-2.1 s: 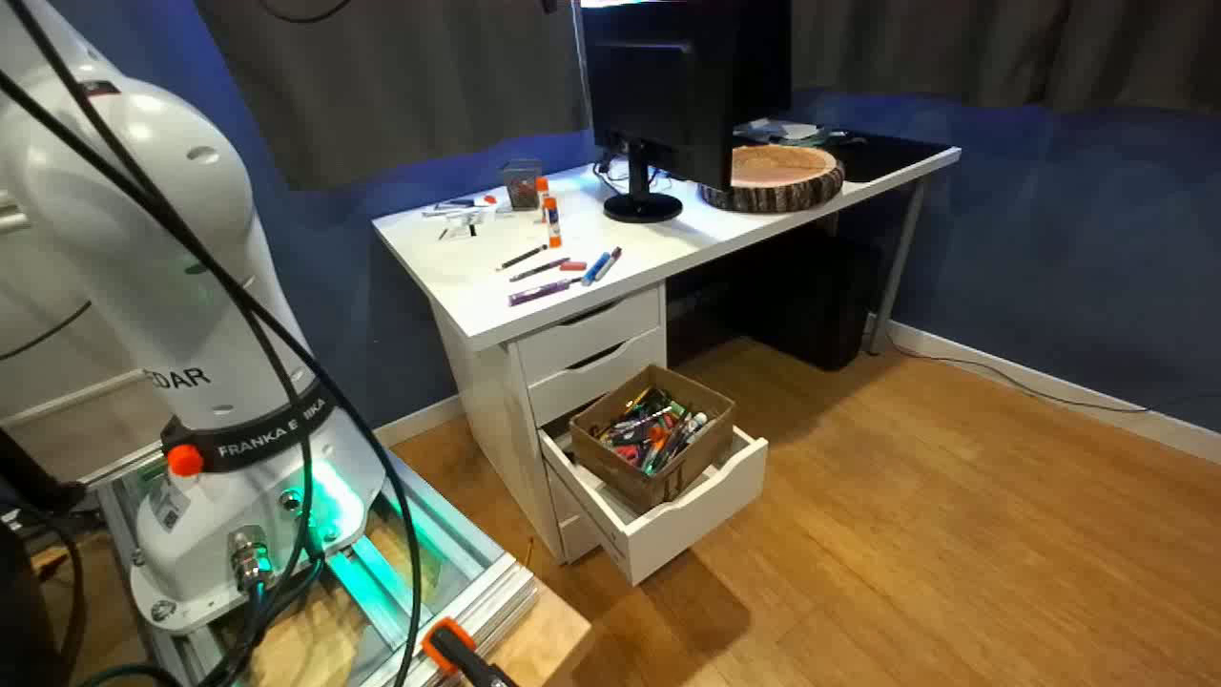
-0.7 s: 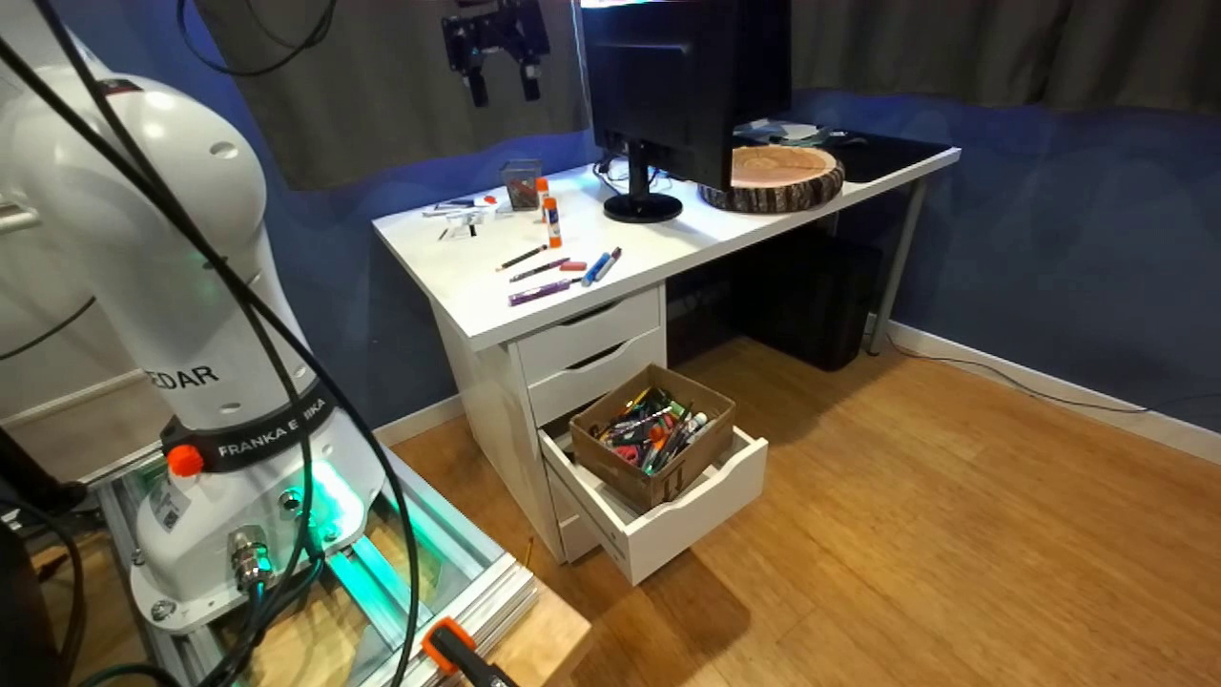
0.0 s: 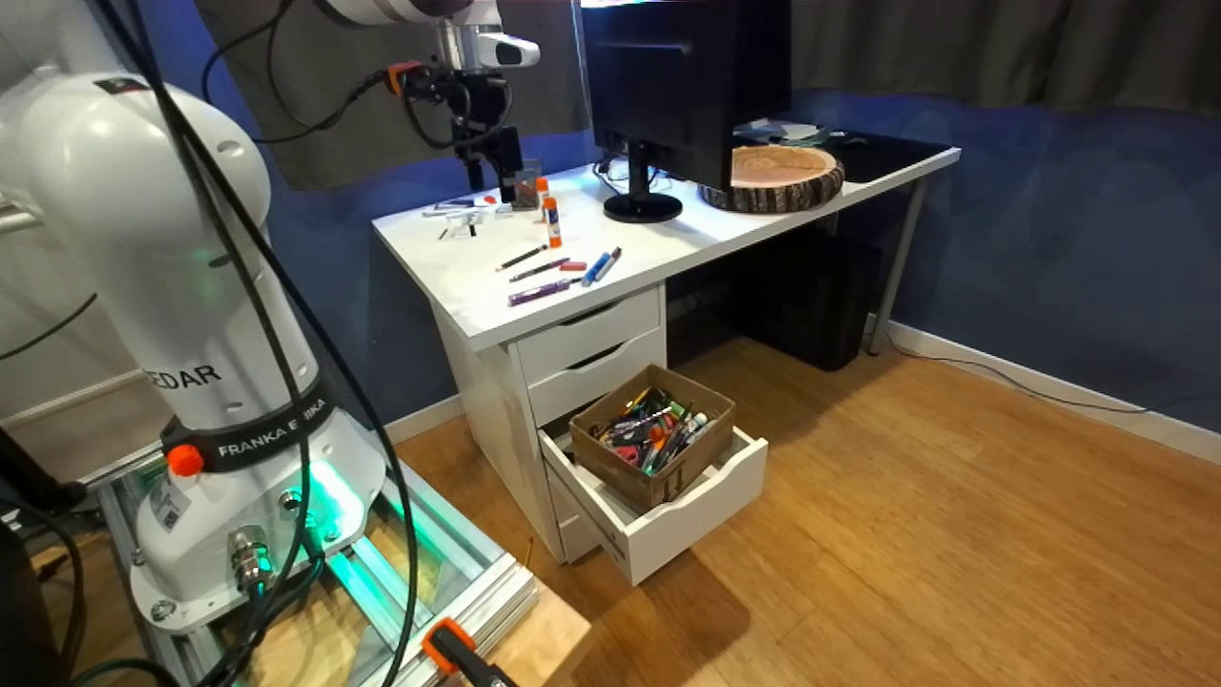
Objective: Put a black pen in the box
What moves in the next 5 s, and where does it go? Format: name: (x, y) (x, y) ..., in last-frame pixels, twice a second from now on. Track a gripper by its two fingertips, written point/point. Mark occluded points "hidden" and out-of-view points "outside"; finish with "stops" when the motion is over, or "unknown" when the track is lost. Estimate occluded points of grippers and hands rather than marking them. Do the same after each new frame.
gripper: (510, 199)/(482, 188) (511, 207)/(483, 195) (500, 213)/(470, 200) (483, 235)/(453, 221) (508, 240)/(479, 228) (515, 249)/(488, 236) (519, 259)/(494, 246) (522, 258)/(498, 245) (528, 250)/(507, 238) (531, 256)/(516, 247) (528, 255)/(524, 253)

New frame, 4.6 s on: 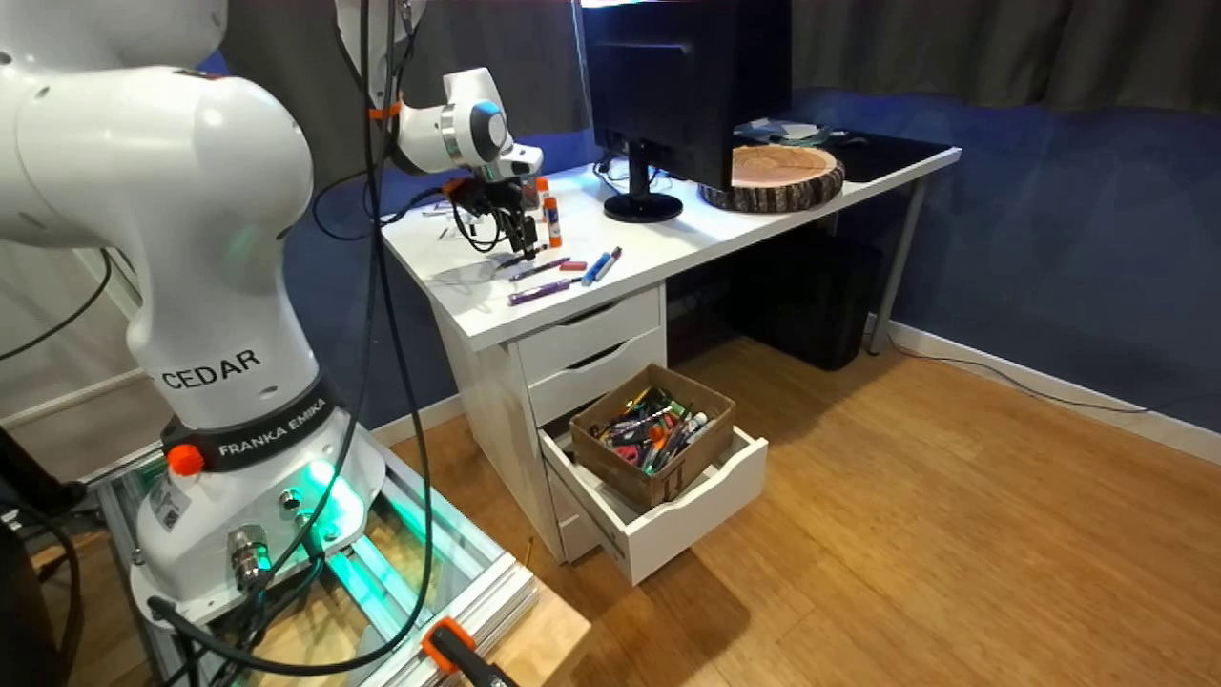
black pen: (521, 258) (521, 258) (532, 240) (544, 222) (562, 216) (591, 258) (602, 282) (601, 299) (610, 338) (637, 373) (639, 394)
gripper: (531, 256)/(518, 249) (527, 255)/(525, 253) (518, 247)/(516, 245) (530, 224)/(528, 223) (572, 210)/(569, 208) (602, 263)/(600, 261) (609, 280)/(607, 278) (609, 290)/(606, 288) (617, 343)/(615, 341) (643, 375)/(641, 372) (644, 398)/(643, 394)

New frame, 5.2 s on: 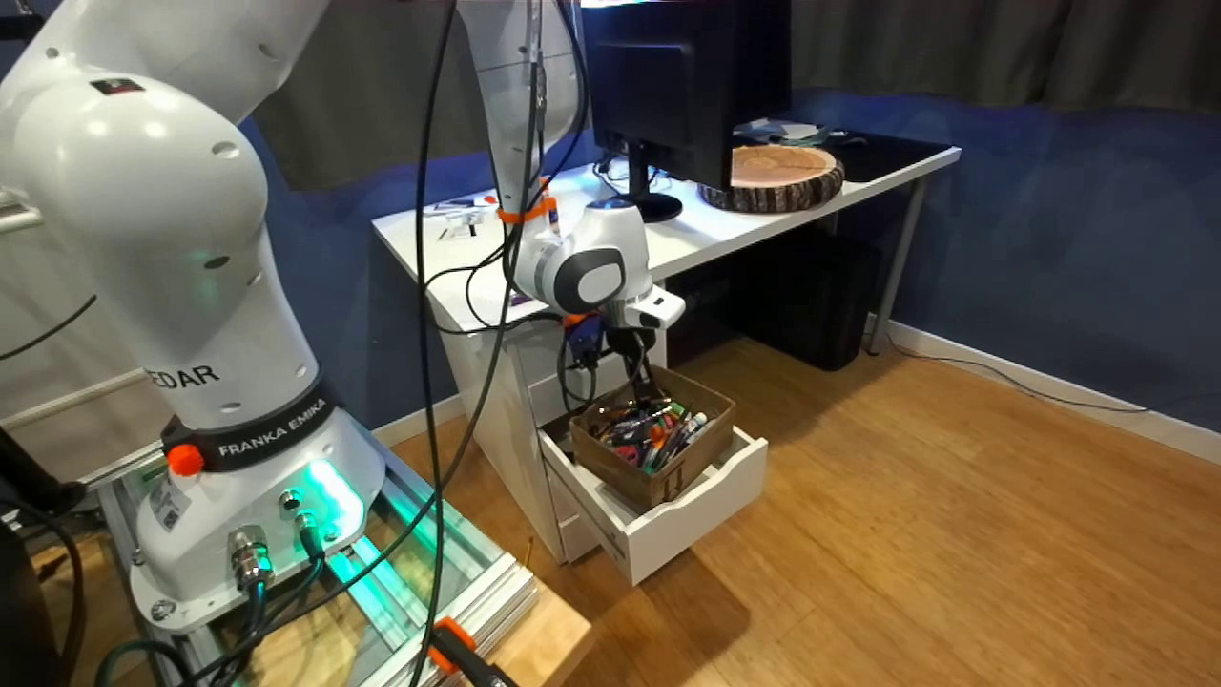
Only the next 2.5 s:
gripper: (644, 406)/(642, 402) (648, 416)/(646, 412) (646, 418)/(643, 413) (649, 395)/(635, 377) (645, 347)/(623, 322) (619, 312)/(595, 287)

